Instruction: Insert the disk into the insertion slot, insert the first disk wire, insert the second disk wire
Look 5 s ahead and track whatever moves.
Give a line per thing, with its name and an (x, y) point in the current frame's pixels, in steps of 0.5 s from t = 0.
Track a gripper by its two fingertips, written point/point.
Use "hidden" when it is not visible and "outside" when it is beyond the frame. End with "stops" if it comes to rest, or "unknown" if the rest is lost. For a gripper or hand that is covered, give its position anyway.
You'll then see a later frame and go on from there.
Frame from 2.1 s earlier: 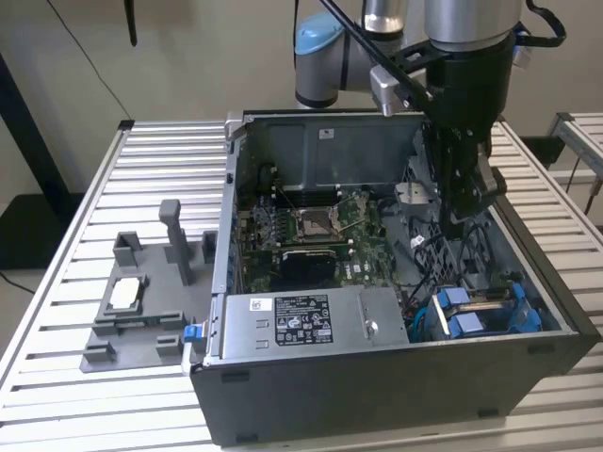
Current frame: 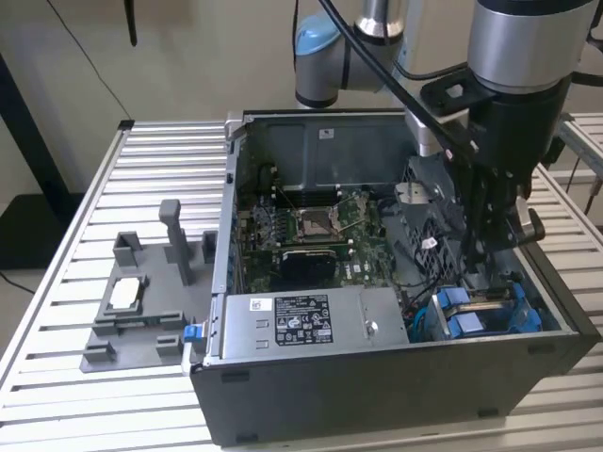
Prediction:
gripper: (470, 228)/(473, 232) (470, 225)/(473, 230) (474, 229)/(476, 233) (481, 236)/(483, 241) (481, 244)/(484, 249) (480, 247)/(482, 252) (480, 248)/(482, 253) (479, 251)/(481, 255) (478, 253)/(480, 258) (477, 255)/(479, 259) (477, 250)/(482, 260)

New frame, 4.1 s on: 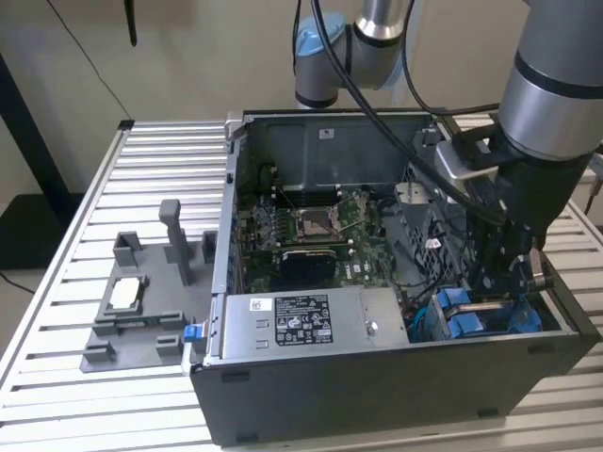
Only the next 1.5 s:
gripper: (478, 254)/(480, 258) (477, 254)/(479, 260) (478, 249)/(482, 259) (483, 241)/(488, 252)

